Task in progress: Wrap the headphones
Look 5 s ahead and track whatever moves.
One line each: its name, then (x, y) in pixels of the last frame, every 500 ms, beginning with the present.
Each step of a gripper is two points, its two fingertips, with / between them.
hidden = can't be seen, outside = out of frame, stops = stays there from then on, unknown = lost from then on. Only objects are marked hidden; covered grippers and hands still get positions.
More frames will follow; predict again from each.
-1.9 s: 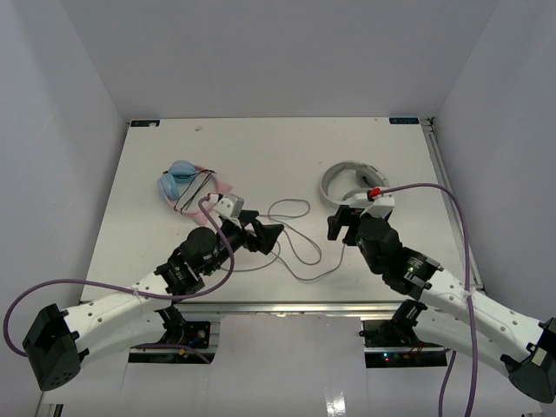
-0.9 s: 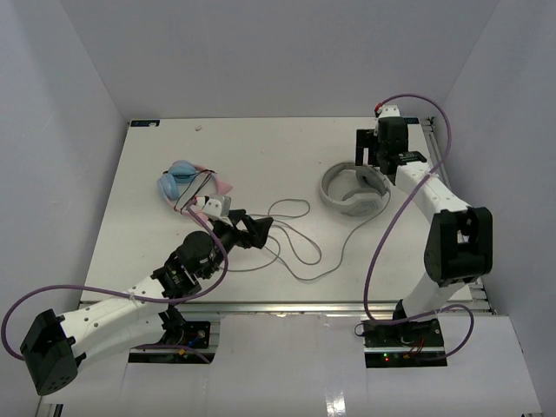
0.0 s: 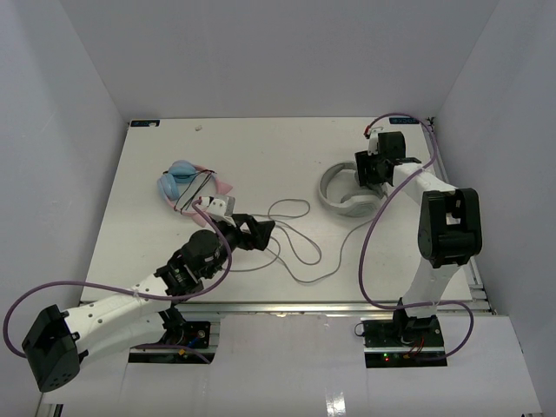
white-grey headphones: (351, 189) (321, 185) (293, 216) (299, 236) (300, 238) (300, 239) (301, 240) (301, 242) (294, 238) (276, 214) (260, 199)
grey headphone cable: (297, 242) (294, 246) (286, 257) (284, 261) (283, 262) (283, 262) (283, 262) (283, 262) (282, 261) (276, 256) (272, 249)
robot's left gripper: (248, 215)/(274, 222) (253, 217)/(277, 224) (248, 214)/(272, 221) (266, 212)/(287, 221) (267, 209)/(284, 218) (270, 214)/(283, 221) (268, 215)/(280, 222) (270, 220)/(276, 224) (265, 222)/(269, 224) (234, 197)/(239, 197) (213, 187)/(219, 187)
robot's right gripper: (360, 180)/(378, 176) (342, 178)/(353, 174) (318, 214)/(330, 208) (322, 232)/(334, 227) (322, 232)/(334, 227) (323, 233)/(335, 228) (322, 235)/(333, 230) (322, 236)/(334, 231) (315, 237)/(331, 229) (299, 219)/(322, 204) (309, 233)/(327, 211)

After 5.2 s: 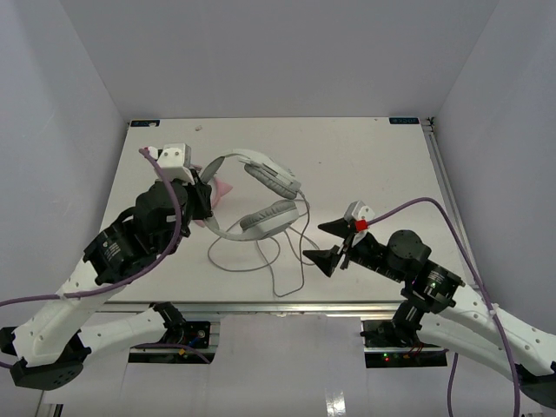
white-grey headphones: (253, 195) (246, 195) (242, 197) (256, 222) (287, 273) (284, 266) (280, 250) (273, 241) (267, 234) (266, 226) (266, 215)
grey headphone cable: (270, 246) (268, 242) (266, 241) (266, 241) (269, 237) stops
robot's left gripper: (205, 185)/(210, 185) (199, 185)/(204, 185) (197, 184)/(202, 184) (228, 201)/(232, 202) (275, 243)/(277, 247) (261, 235)/(265, 238) (243, 222)/(247, 224) (232, 215)/(237, 217) (226, 210)/(230, 212) (224, 210)/(229, 211) (225, 205)/(230, 205)
robot's right gripper: (302, 251)/(316, 227) (285, 265)/(293, 247) (278, 269)/(283, 257) (277, 259)/(277, 259) (281, 227)/(281, 227) (306, 203)/(306, 203) (305, 217)/(305, 217) (293, 221)/(293, 221) (282, 226)/(282, 226) (276, 232)/(276, 230) (268, 238)/(268, 236)

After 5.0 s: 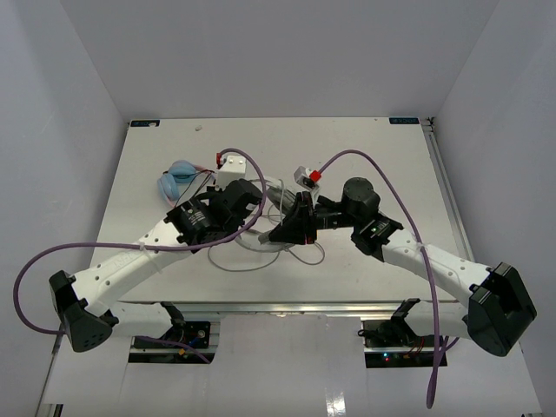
white-grey headphones: (266, 215) (265, 209) (269, 198) (270, 196) (270, 195) (269, 191) (270, 189) (271, 187) (267, 189) stops
robot's left gripper: (225, 205)/(230, 206) (227, 205)/(232, 204) (226, 200)/(231, 199) (227, 201)/(231, 199) (225, 199)/(230, 198) (224, 194)/(228, 193) (222, 192)/(227, 191) (223, 190)/(228, 189) (220, 190)/(224, 189) stops
robot's right gripper: (268, 238)/(268, 236) (264, 232)/(264, 232) (265, 230)/(266, 228) (261, 236)/(265, 228) (258, 234)/(263, 225) (255, 230)/(260, 221) (250, 233)/(253, 223) (249, 232)/(252, 222) (243, 233)/(246, 222) stops

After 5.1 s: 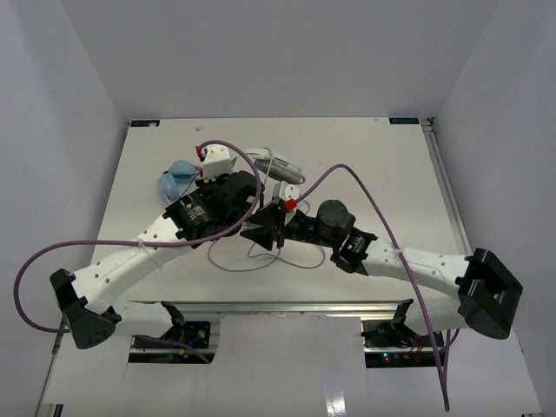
white-grey headphones: (266, 188) (267, 184) (265, 179) (266, 171) (268, 165) (264, 162) (264, 162) (265, 162) (264, 164) (251, 169) (257, 176)
grey headphone cable: (268, 226) (268, 225) (267, 223) (266, 219) (264, 216) (263, 215) (263, 215) (263, 215) (263, 217) (264, 219) (266, 222)
robot's left gripper: (217, 188)/(222, 187) (217, 184)/(221, 183) (213, 181)/(218, 180) (225, 179)/(229, 178) (225, 176)/(229, 174) (222, 175)/(226, 173) (225, 176)/(228, 174) (226, 176)/(230, 174) (225, 176)/(228, 174) (198, 177)/(203, 175) (222, 181)/(226, 180)
robot's right gripper: (239, 234)/(243, 222) (241, 231)/(246, 218) (251, 225)/(257, 213) (251, 222)/(257, 210) (240, 238)/(243, 224) (246, 238)/(250, 226) (248, 237)/(253, 227) (246, 241)/(252, 232) (255, 247)/(255, 247) (279, 241)/(279, 241) (276, 242)/(276, 242)

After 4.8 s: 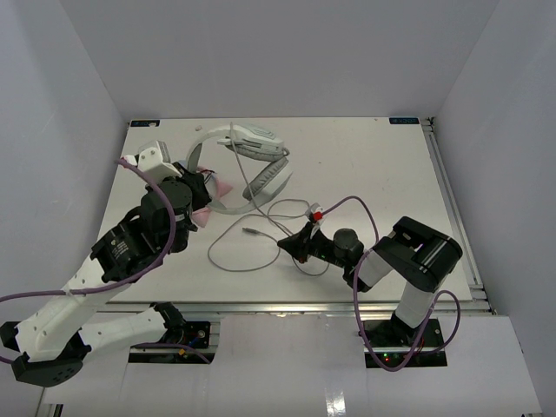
white-grey headphones: (242, 167) (279, 193) (293, 239) (281, 241) (272, 240) (272, 236) (273, 233) (274, 224) (273, 209) (273, 199) (272, 187)
grey headphone cable: (264, 219) (269, 226) (273, 235) (276, 236) (279, 236) (278, 235) (275, 233) (268, 231) (263, 229) (259, 226) (260, 223)
robot's left gripper: (197, 175)/(201, 173) (239, 189)/(242, 188) (260, 219)/(264, 221) (241, 216)/(245, 219) (241, 204)/(244, 207) (239, 196)/(242, 199) (239, 195)/(242, 198) (238, 194)/(241, 196) (229, 194)/(233, 195) stops
robot's right gripper: (278, 241)/(278, 241) (274, 242)/(274, 242) (289, 212)/(289, 212) (299, 207)/(299, 207) (302, 216)/(302, 216) (300, 219)/(300, 219) (296, 218)/(296, 217) (284, 229)/(284, 228) (273, 230)/(273, 229) (268, 228)/(268, 227) (265, 230)/(265, 230)

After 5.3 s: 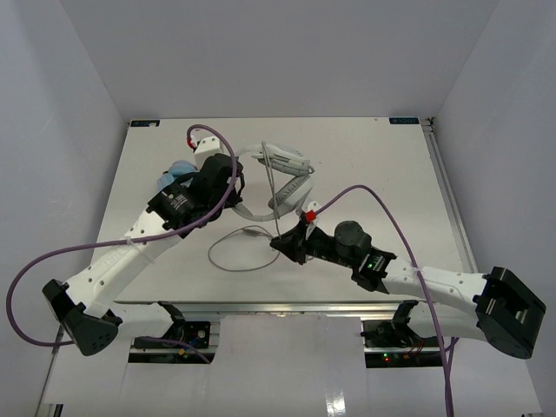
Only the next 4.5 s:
white-grey headphones: (272, 181) (274, 177) (273, 178) (270, 181) (254, 174) (257, 170) (273, 208) (279, 228) (277, 221) (274, 211)
grey headphone cable: (261, 222) (263, 223) (262, 225) (263, 224) (265, 219) (266, 217) (280, 223) (290, 228) (290, 229) (282, 229)
robot's left gripper: (229, 191)/(232, 190) (236, 187)/(239, 186) (236, 190)/(239, 188) (245, 195)/(248, 194) (211, 182)/(216, 181) (207, 166)/(211, 165) (238, 204)/(241, 207) (247, 199)/(250, 202) (242, 183)/(245, 186) (234, 180)/(238, 182)
robot's right gripper: (269, 243)/(271, 241) (263, 241)/(266, 234) (255, 243)/(258, 235) (264, 241)/(264, 241) (290, 220)/(290, 220) (285, 224)/(285, 224) (304, 190)/(304, 190) (308, 190)/(308, 190) (301, 199)/(301, 199) (280, 213)/(281, 213)

